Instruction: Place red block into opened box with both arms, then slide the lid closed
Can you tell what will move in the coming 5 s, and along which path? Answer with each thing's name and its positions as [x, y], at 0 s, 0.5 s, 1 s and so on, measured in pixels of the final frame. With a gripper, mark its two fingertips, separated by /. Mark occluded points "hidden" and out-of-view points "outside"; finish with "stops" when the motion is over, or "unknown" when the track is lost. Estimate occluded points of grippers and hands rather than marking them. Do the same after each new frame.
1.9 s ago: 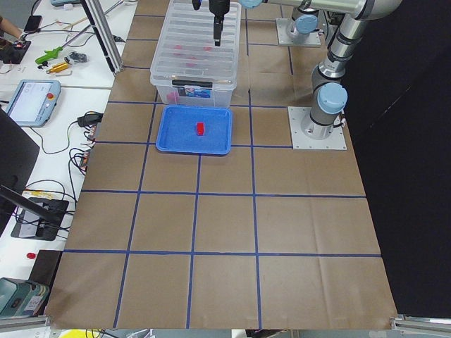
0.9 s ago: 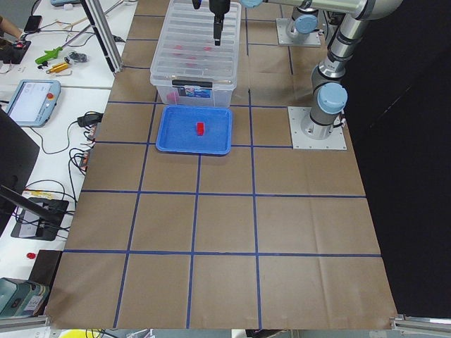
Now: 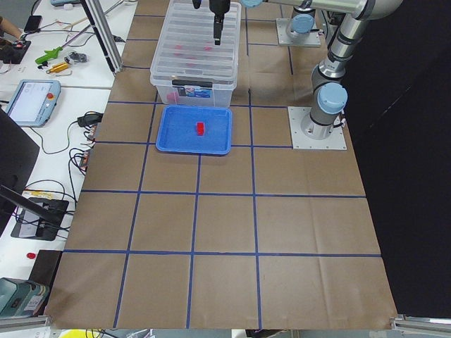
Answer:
red block: [200, 129] [200, 129] [200, 129] [200, 129] [200, 129] [200, 129] [200, 129] [200, 129] [200, 129] [199, 122] [196, 106]
clear ribbed box lid: [199, 33] [200, 28] [201, 23] [202, 18] [203, 13] [204, 8] stops
robot's left gripper: [218, 46]/[220, 32] [218, 46]/[220, 33] [213, 50]/[219, 37] [204, 67]/[219, 56] [197, 90]/[217, 84] [192, 109]/[212, 107] [191, 121]/[210, 120] [193, 126]/[211, 125] [196, 130]/[209, 129] [196, 129]/[203, 128] [195, 110]/[202, 109]
robot's right gripper: [211, 2]/outside [212, 6]/outside outside outside outside outside outside outside stops

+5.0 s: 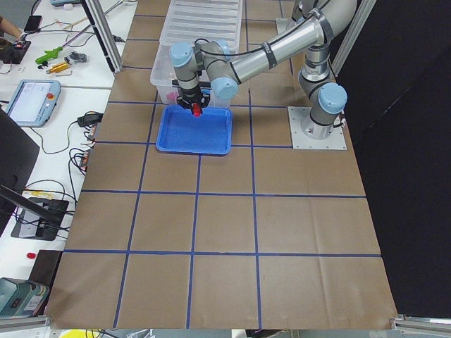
red block: [196, 109] [200, 77] hidden hidden hidden hidden hidden hidden hidden hidden hidden
robot's left gripper: [194, 112]/[202, 112] [196, 79]/[204, 77] [200, 72]/[207, 71] [204, 86]/[210, 85] [203, 92]/[210, 91] [196, 85]/[213, 83] [199, 60]/[217, 56] [204, 52]/[222, 45] [207, 52]/[218, 41] [206, 50]/[207, 37] [205, 49]/[206, 35]

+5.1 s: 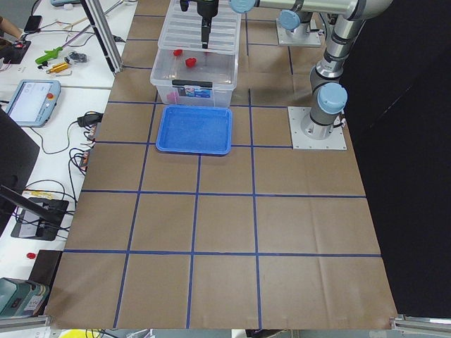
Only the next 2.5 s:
clear ribbed box lid: [203, 12] [202, 21] [200, 30] [200, 32] stops
robot's right gripper: outside outside [214, 0]/outside [212, 0]/outside outside outside

